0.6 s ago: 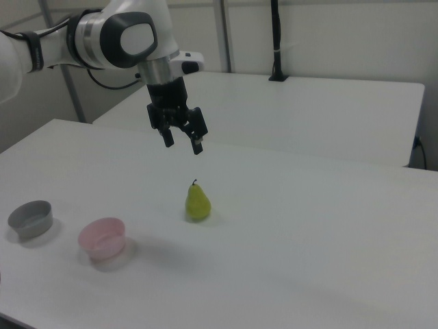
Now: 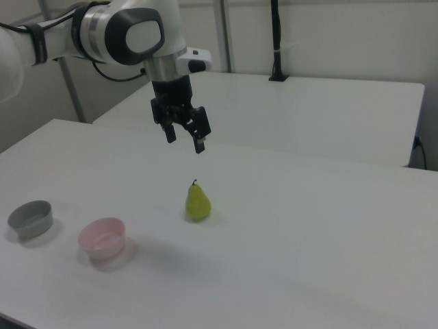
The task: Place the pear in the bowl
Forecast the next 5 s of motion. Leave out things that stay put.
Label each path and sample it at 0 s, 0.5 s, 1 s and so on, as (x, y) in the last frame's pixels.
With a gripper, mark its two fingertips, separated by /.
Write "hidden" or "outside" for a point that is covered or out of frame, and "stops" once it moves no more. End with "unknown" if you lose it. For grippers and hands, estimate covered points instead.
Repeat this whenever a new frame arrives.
green pear: (198, 203) (198, 203) (198, 203) (198, 203) (198, 203) (198, 203) (199, 200) (198, 194) (188, 178) (168, 168) (117, 177)
gripper: (200, 152)/(174, 143) (200, 152)/(174, 143) (202, 160)/(172, 153) (203, 167)/(173, 164) (206, 187)/(177, 186) (211, 205)/(183, 204) (209, 207)/(188, 207) (210, 199)/(189, 199) (203, 179)/(182, 179) (175, 170)/(153, 170) (122, 178)/(98, 179)

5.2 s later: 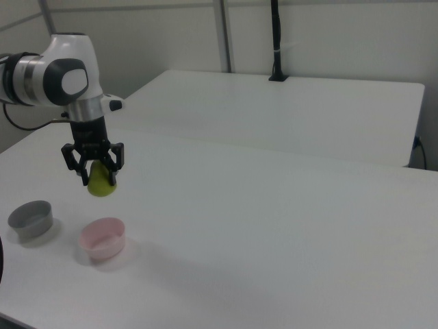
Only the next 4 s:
green pear: (101, 180) (100, 200) (99, 219) (100, 225) (101, 230) (103, 235) stops
gripper: (114, 184)/(89, 184) (105, 209)/(80, 211) (111, 224)/(87, 226) (112, 228)/(88, 230) (117, 224)/(83, 228) (119, 195)/(86, 198) (143, 145)/(111, 145) (176, 149)/(146, 145) (184, 151)/(154, 146)

